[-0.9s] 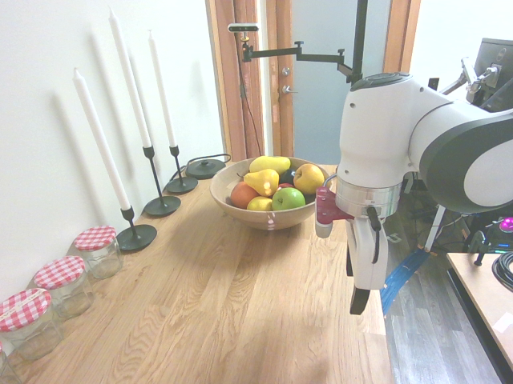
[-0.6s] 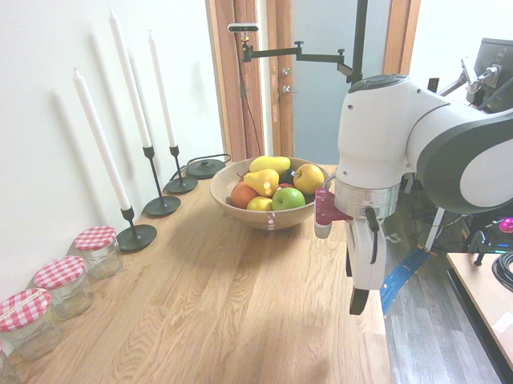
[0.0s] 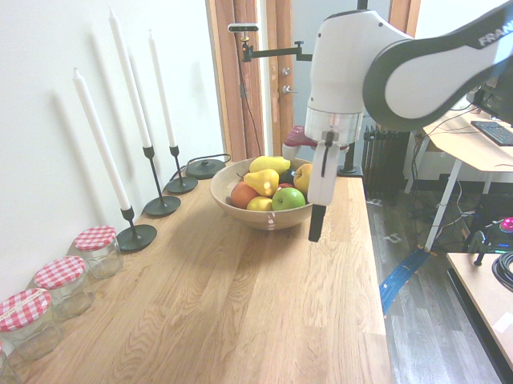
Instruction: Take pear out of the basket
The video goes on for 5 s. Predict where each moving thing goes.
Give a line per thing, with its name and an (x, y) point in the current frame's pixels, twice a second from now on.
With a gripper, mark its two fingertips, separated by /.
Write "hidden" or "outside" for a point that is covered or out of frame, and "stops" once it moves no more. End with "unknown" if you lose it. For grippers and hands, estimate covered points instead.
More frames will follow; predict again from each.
yellow pear: (263, 182) (263, 182) (263, 182) (263, 182) (263, 182) (263, 182) (262, 182) (259, 177) (241, 162) (213, 203) (227, 262)
gripper: (317, 212)/(312, 234) (285, 170)/(273, 185) (277, 153)/(263, 163) (278, 161)/(265, 170) (278, 174)/(265, 184) (266, 177)/(253, 188) (265, 180)/(252, 191) (263, 181)/(253, 189) (246, 158)/(235, 166) (208, 200)/(195, 217) (228, 262)/(218, 286)

